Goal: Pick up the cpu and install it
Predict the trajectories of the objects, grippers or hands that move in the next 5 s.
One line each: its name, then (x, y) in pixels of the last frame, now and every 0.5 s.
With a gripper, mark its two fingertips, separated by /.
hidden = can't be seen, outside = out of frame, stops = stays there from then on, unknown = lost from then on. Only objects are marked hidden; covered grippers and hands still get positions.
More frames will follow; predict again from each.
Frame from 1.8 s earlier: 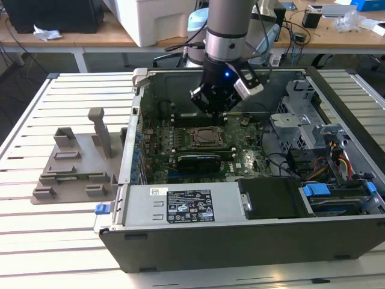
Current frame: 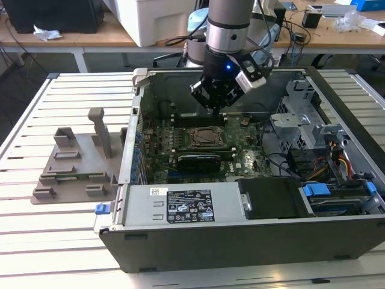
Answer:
metal CPU socket lever: (208, 140) (208, 140) (208, 140) (208, 141) (206, 144) (206, 145) stops
gripper: (214, 118)/(213, 118) (215, 129)/(215, 129) (215, 132)/(215, 132) (210, 137)/(210, 137) (204, 142)/(204, 142) (201, 145)/(201, 145) (194, 146)/(194, 146) (190, 147)/(189, 147) stops

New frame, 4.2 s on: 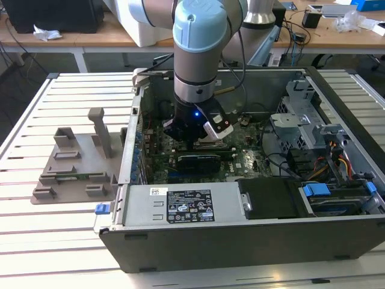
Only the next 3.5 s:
gripper: (189, 147)/(189, 147) (189, 146)/(189, 146) (189, 145)/(189, 145) (192, 141)/(191, 141) (204, 139)/(204, 139) (207, 136)/(207, 136) (208, 131)/(208, 131) (209, 124)/(208, 124)

